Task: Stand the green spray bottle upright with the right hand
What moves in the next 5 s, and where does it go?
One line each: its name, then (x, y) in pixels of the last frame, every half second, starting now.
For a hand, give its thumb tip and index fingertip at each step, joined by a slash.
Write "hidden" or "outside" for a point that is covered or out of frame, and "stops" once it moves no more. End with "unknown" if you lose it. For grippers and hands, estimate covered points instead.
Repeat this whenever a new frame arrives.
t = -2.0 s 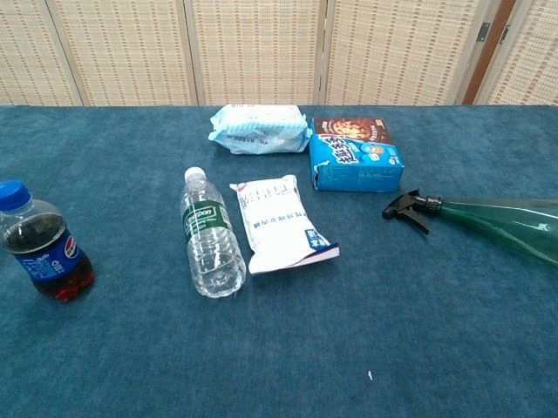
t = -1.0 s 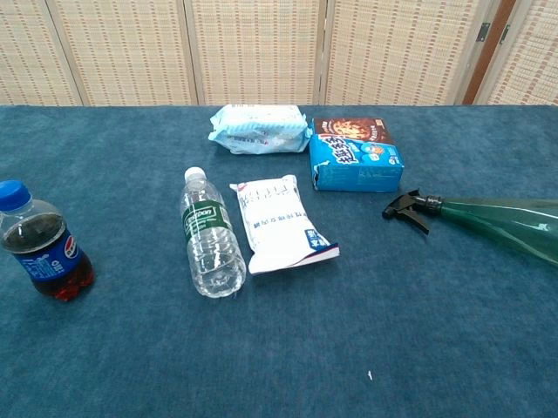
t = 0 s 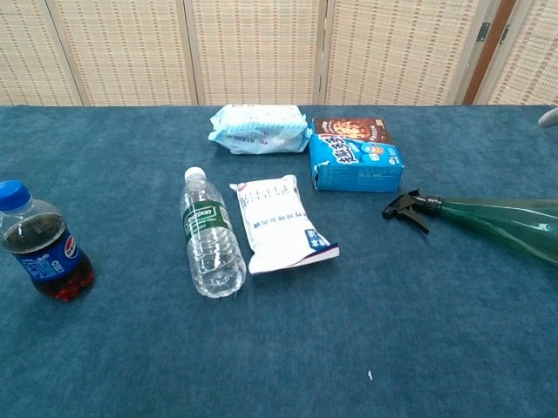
right robot hand: (556, 199)/(541, 123) (556, 230)/(548, 158) (550, 240)/(531, 171) (527, 235)/(496, 167) (497, 233)/(472, 168) (474, 234)/(453, 172) (464, 237)/(444, 176) (461, 240)/(441, 184) (456, 237)/(438, 192) (453, 235)/(438, 200) (454, 232)/(441, 203)

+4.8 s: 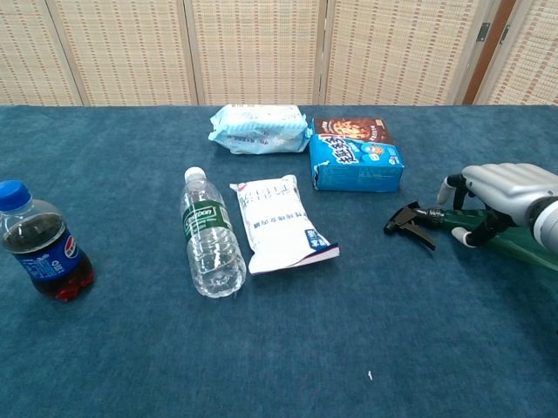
green spray bottle: (504, 232) (504, 232) (505, 232) (505, 228) (507, 219) (510, 192) (511, 180) (510, 150) (515, 127) (502, 140) (495, 159)
right robot hand: (454, 232)/(440, 201) (453, 232)/(442, 206) (451, 232)/(443, 208) (449, 226)/(441, 203) (451, 214)/(444, 191) (455, 183)/(446, 159) (452, 165)/(444, 136) (452, 117)/(447, 87) (468, 70)/(470, 32) (482, 82)/(489, 31) (498, 102)/(508, 48)

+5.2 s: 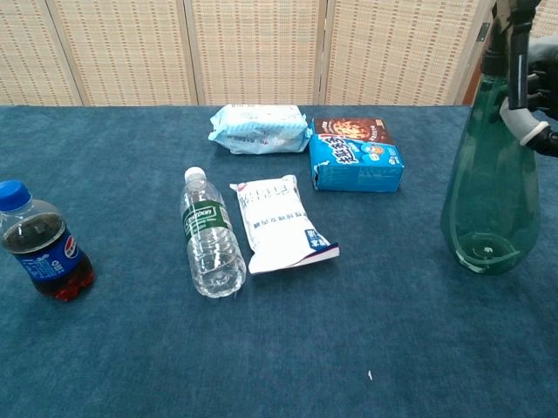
green spray bottle: (494, 165) (495, 181) (506, 191) (517, 202) (520, 206) (523, 212) (525, 215) stops
right robot hand: (505, 108)/(516, 56) (525, 125)/(539, 77) (543, 144)/(556, 97) (556, 162)/(556, 118) outside outside outside outside outside outside outside

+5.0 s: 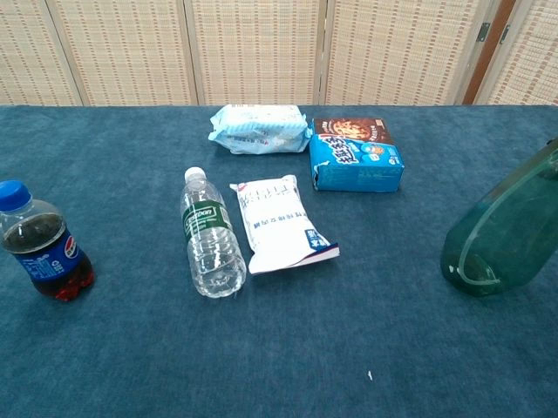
green spray bottle: (527, 215) (527, 216) (526, 213) (521, 205) (514, 194) stops

